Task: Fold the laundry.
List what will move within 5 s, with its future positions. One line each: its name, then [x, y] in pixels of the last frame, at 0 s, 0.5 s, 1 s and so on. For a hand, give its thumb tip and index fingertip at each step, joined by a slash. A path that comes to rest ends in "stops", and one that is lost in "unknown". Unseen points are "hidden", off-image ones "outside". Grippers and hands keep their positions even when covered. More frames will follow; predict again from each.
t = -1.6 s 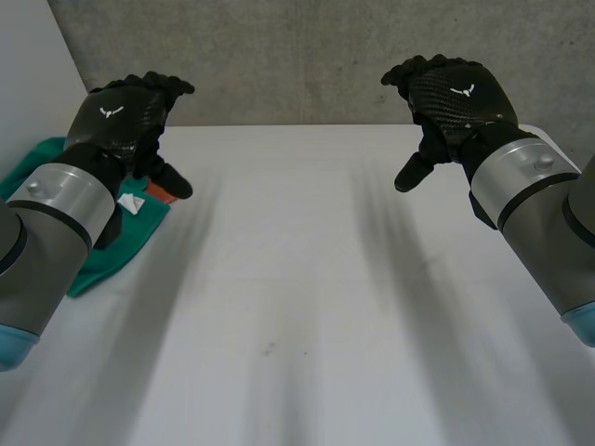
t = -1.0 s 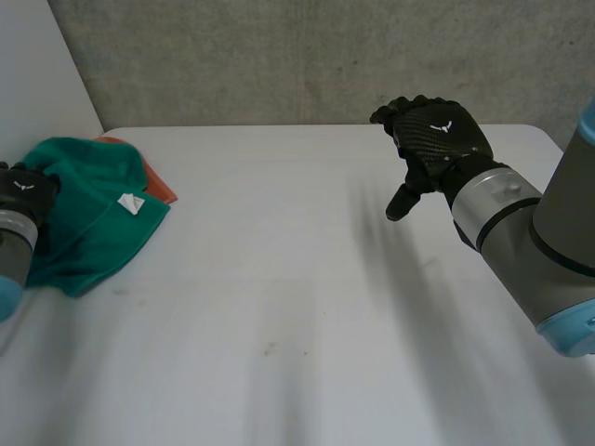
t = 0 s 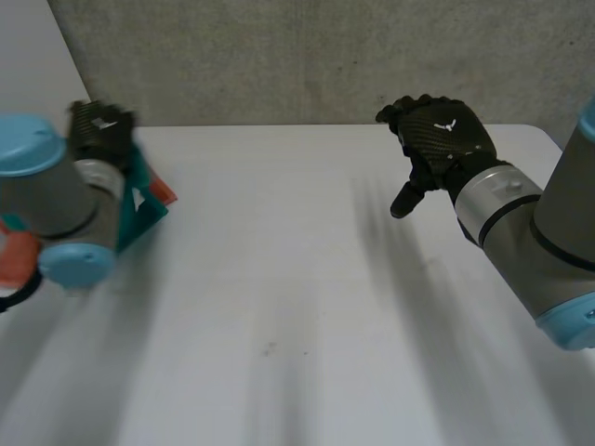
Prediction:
green towel: [98, 200] [177, 224] [256, 248] [335, 272] [314, 224] [310, 227] [322, 276] [322, 277] [322, 277] [320, 275] [289, 248]
left robot hand: [128, 153]/[133, 130] [157, 171]/[163, 150] [185, 189]/[194, 169] [214, 206]/[224, 189] [156, 142]/[165, 117] [154, 160]/[167, 114] [194, 256]/[215, 192] [177, 276]/[197, 226] [179, 261]/[193, 228] [179, 221]/[190, 198] [178, 120]/[185, 100]
right robot hand: [396, 214]/[378, 118] [403, 248]/[381, 169] [411, 283]/[384, 221] [418, 318]/[387, 272] [474, 203]/[448, 167] [485, 170]/[461, 127] [457, 252]/[425, 187] [464, 309]/[425, 238] [468, 312]/[430, 241] [475, 310]/[441, 239] [414, 300]/[392, 227]

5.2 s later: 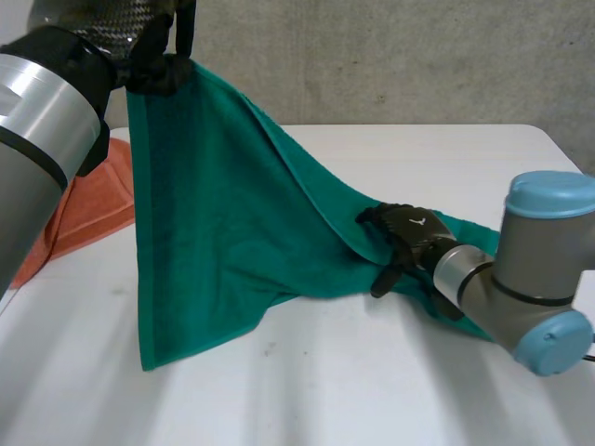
green towel: [271, 234] [265, 230] [309, 195] [353, 160] [361, 197] [369, 235] [374, 257] [374, 256] [377, 253] [367, 178] [339, 236]
left robot hand: [181, 74]/[185, 54] [186, 56]/[188, 37] [184, 55]/[186, 36] [181, 54]/[184, 35] [190, 122]/[194, 103] [198, 191]/[204, 171] [201, 232]/[208, 212] [197, 232]/[205, 212] [190, 232]/[198, 210] [133, 128]/[139, 104] [149, 165]/[154, 146]
right robot hand: [376, 294]/[359, 219] [374, 257]/[370, 230] [442, 151]/[434, 125] [509, 45]/[497, 20] [513, 157]/[491, 110] [516, 269]/[484, 200] [514, 348]/[482, 266] [499, 368]/[478, 291] [517, 332]/[512, 279] outside [528, 198]/[502, 179]

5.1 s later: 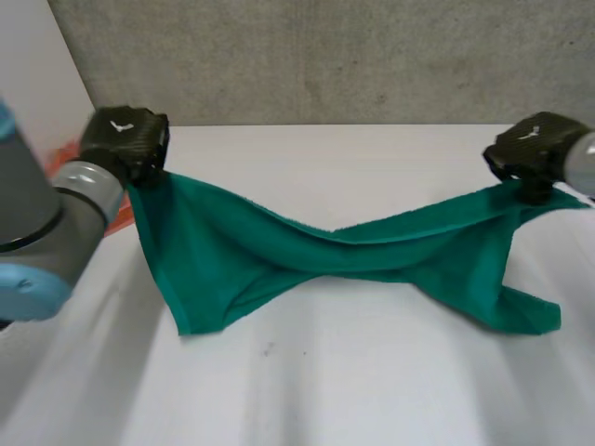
green towel: [333, 256] [320, 218] [318, 202] [338, 258] [342, 262] [344, 251] [346, 252] [346, 252] [439, 262] [366, 264] [362, 266]
left robot hand: [156, 181]/[162, 164] [159, 197]/[165, 176] [157, 232]/[167, 207] [142, 302]/[163, 270] [171, 249]/[185, 222] [205, 195]/[218, 147] [212, 214]/[228, 141] [209, 254]/[226, 171] [209, 258]/[227, 174] [212, 251]/[229, 164] [252, 254]/[275, 165]
right robot hand: [528, 198]/[502, 179] [492, 198]/[471, 179] [474, 218]/[457, 198] [528, 281]/[505, 262] [507, 249]/[487, 230] [489, 175]/[477, 121] [506, 198]/[495, 137] [525, 282]/[509, 249] outside [325, 272]/[284, 234] [423, 296]/[387, 235]

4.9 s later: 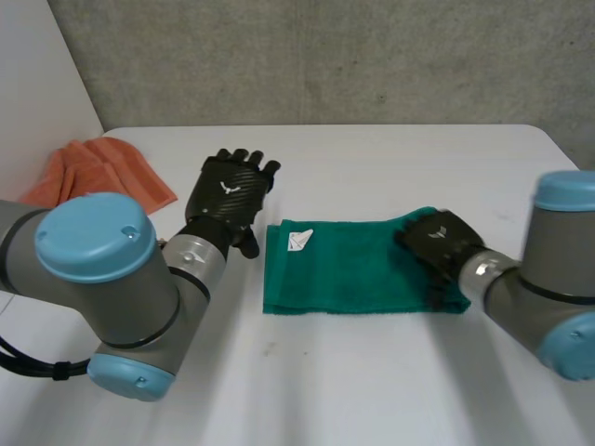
green towel: [364, 266] [351, 265] [325, 269] [325, 269] [325, 269] [329, 267] [336, 262] [451, 211] [542, 182] [564, 186] [567, 188]
left robot hand: [252, 254]/[274, 165] [254, 254]/[277, 164] [260, 231]/[272, 139] [282, 230]/[304, 133] [303, 229]/[336, 127] [310, 235]/[347, 133] [308, 246]/[345, 147] [300, 253]/[335, 157] [297, 257]/[330, 162] [283, 253]/[315, 159] [206, 228]/[230, 141]
right robot hand: [434, 305]/[398, 239] [377, 260]/[346, 218] [385, 274]/[357, 199] [388, 294]/[365, 218] [390, 314]/[373, 238] [384, 307]/[372, 242] [373, 281]/[364, 236] [473, 221]/[469, 191] [562, 193]/[560, 160] [571, 204]/[567, 159] [489, 227]/[473, 165]

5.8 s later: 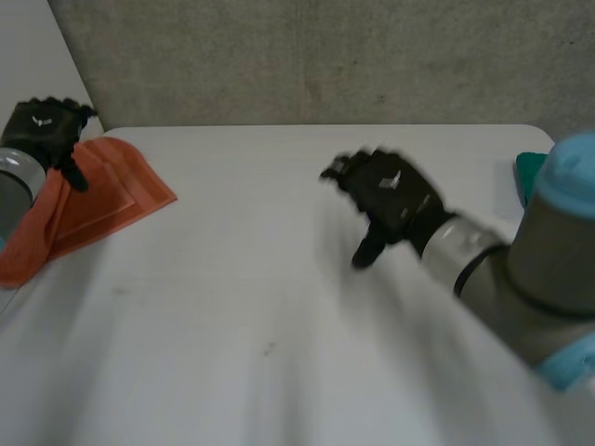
orange towel: [82, 206] [86, 204] [192, 237] [348, 294] [358, 296] [341, 278] [297, 230] [290, 232] [282, 177] [332, 247] [364, 317]
left robot hand: [83, 187]/[94, 112] [70, 197]/[78, 150] [189, 220]/[204, 163] [310, 273]/[339, 175] [261, 261]/[282, 204] [256, 195]/[264, 173] [226, 20]/[221, 2] [193, 24]/[197, 2] [140, 29]/[142, 5] [149, 147]/[155, 124] [229, 263]/[255, 208]
right robot hand: [358, 263]/[324, 175] [361, 337]/[317, 251] [387, 312]/[349, 227] [416, 295]/[382, 210] [418, 316]/[379, 234] [416, 323]/[375, 244] [406, 321]/[363, 243] [370, 241]/[340, 164] [366, 188]/[342, 139] [421, 256]/[378, 198] [454, 324]/[401, 248]

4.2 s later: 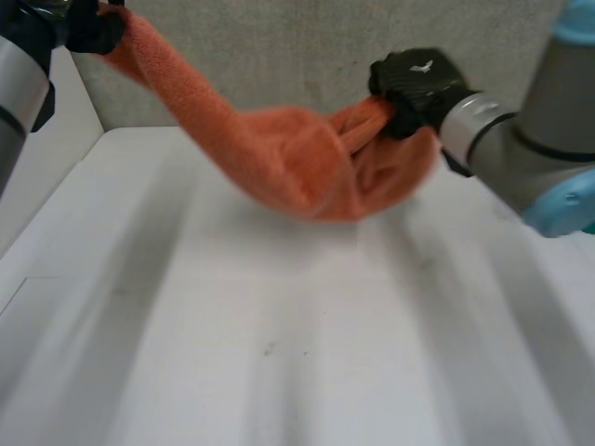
orange towel: [284, 144] [364, 316] [364, 318] [364, 319] [364, 316] [346, 282] [321, 277] [306, 265] [313, 265] [329, 242] [353, 228]
left robot hand: [118, 28]/[118, 5] [170, 227]/[180, 204] [268, 288]/[305, 210] [302, 305]/[334, 256] [304, 294]/[330, 259] [266, 248]/[281, 214] [245, 234]/[254, 202] [267, 191]/[275, 159] [251, 181]/[258, 150] [227, 154]/[233, 127] [217, 170]/[223, 145]
right robot hand: [389, 130]/[376, 96] [443, 340]/[379, 267] [462, 314]/[415, 235] [466, 350]/[419, 271] [431, 341]/[403, 287] [446, 266]/[423, 230] [447, 215]/[423, 166] [407, 277]/[390, 196] [427, 270]/[405, 208] [457, 158]/[430, 131] [445, 205]/[408, 181]

